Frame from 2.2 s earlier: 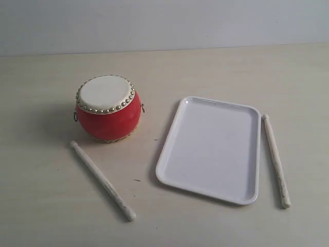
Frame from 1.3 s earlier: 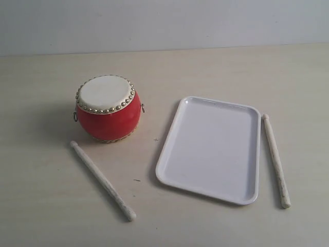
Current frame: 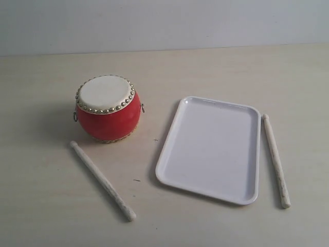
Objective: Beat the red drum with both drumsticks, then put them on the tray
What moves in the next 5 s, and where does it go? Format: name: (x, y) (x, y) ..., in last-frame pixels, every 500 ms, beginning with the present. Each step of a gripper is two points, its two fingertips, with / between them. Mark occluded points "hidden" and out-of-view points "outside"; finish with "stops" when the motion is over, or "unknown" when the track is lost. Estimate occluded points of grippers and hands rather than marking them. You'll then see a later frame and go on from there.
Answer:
wooden drumstick: (103, 181) (103, 181) (103, 181) (103, 181) (103, 181) (103, 181) (103, 181) (103, 181) (103, 181) (103, 181) (94, 176)
robot's left gripper: outside outside (51, 174)/(52, 174) (105, 182)/(105, 182) (104, 211)/(123, 190) (119, 209)/(137, 189) (128, 201)/(147, 184) (110, 186)/(133, 169) (117, 211)/(139, 196) (108, 210)/(130, 195) (114, 215)/(135, 199)

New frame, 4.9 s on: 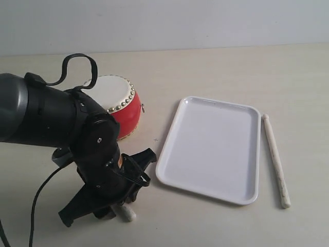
wooden drumstick: (103, 181) (57, 158) (11, 135) (27, 72) (61, 108) (89, 136) (94, 132) (98, 130) (99, 129) (99, 128) (85, 126)
wooden drumstick: (277, 162) (277, 162) (277, 162) (277, 162) (277, 162) (277, 162) (277, 162) (277, 162) (277, 162) (277, 162) (272, 148)
robot's left gripper: (114, 215)/(135, 199) (105, 222)/(116, 216) (21, 166)/(34, 157) (33, 119)/(45, 115) (70, 159)/(81, 160) (85, 190)/(95, 190) (87, 187)/(97, 190) (87, 187)/(97, 190) stops
robot's right gripper: outside outside outside outside outside outside outside (292, 187)/(314, 191) (273, 176)/(295, 179) (274, 184)/(296, 187) (282, 186)/(292, 188)

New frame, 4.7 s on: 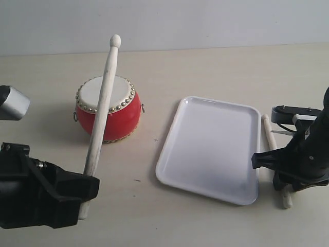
wooden drumstick: (99, 128) (76, 125) (52, 122) (28, 118) (27, 121) (29, 120) (38, 124) (52, 133) (66, 143) (66, 144) (65, 127)
wooden drumstick: (277, 162) (268, 139) (259, 116) (250, 94) (158, 99) (142, 101) (146, 92) (141, 65) (137, 37) (140, 35) (137, 46)
robot's left gripper: (88, 185)/(98, 188) (88, 185)/(98, 189) (59, 164)/(69, 168) outside/(5, 170) outside/(7, 163) (4, 162)/(14, 163) (35, 179)/(44, 181) (10, 139)/(18, 141) (44, 178)/(52, 180) (26, 145)/(34, 146) (29, 135)/(38, 137)
robot's right gripper: (276, 186)/(296, 188) (282, 187)/(292, 189) (310, 171)/(321, 170) (263, 129)/(274, 126) (165, 146)/(175, 142) (158, 139)/(167, 136) (156, 80)/(166, 76) (156, 145)/(165, 142) (140, 69)/(151, 65) (154, 137)/(163, 133) (150, 127)/(159, 123)

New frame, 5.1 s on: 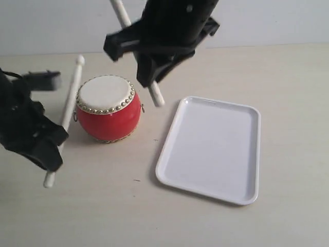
wooden drumstick: (64, 122) (38, 85) (26, 74) (13, 63) (71, 136) (40, 71) (6, 72) (70, 134) (61, 75) (38, 43) (37, 48)
wooden drumstick: (136, 49) (137, 100) (133, 102) (129, 103) (133, 35) (129, 62) (126, 107) (134, 45) (184, 30) (253, 78) (254, 119)
robot's left gripper: (50, 164)/(57, 166) outside (61, 180)/(67, 182) outside (55, 175)/(62, 177) (47, 138)/(54, 140) outside (66, 184)/(73, 185) (57, 133)/(64, 135) (42, 93)/(50, 95) (46, 95)/(54, 97)
robot's right gripper: (140, 85)/(151, 82) (157, 178)/(166, 174) (131, 63)/(142, 60) (143, 175)/(151, 172) (127, 62)/(138, 59) (135, 89)/(146, 85) (138, 165)/(146, 162) (130, 60)/(142, 57) (173, 50)/(184, 47) (253, 116)/(264, 117) (242, 174)/(252, 178)

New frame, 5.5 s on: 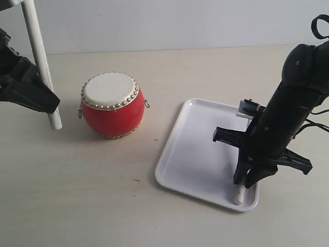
wooden drumstick: (41, 57) (51, 61) (98, 78) (145, 95) (190, 119) (196, 134) (201, 124) (202, 128) (201, 136) (202, 146) (206, 150)
robot's left gripper: (47, 105)/(55, 107) (49, 108)/(56, 110) (65, 115)/(72, 117) (129, 152)/(136, 155) (183, 160)/(191, 163) (180, 175)/(187, 179) (187, 156)/(195, 160) (183, 168)/(190, 172) (181, 168)/(188, 171) (176, 167)/(188, 173) (160, 61)/(160, 61)
robot's right gripper: (237, 182)/(247, 186) (236, 180)/(247, 184) (236, 161)/(255, 168) (283, 90)/(306, 94) (305, 75)/(328, 78) (307, 70)/outside (307, 65)/outside (309, 64)/outside (308, 55)/outside (309, 56)/outside outside

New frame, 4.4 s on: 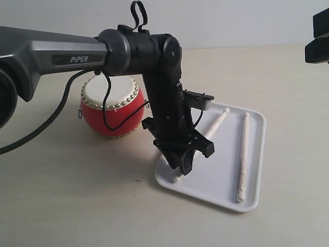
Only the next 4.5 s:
robot's left gripper: (177, 167)/(188, 173) (180, 84)/(181, 84) (21, 23)/(21, 23) outside outside outside stops
robot's right gripper: (308, 55)/outside outside outside outside outside outside outside outside outside outside

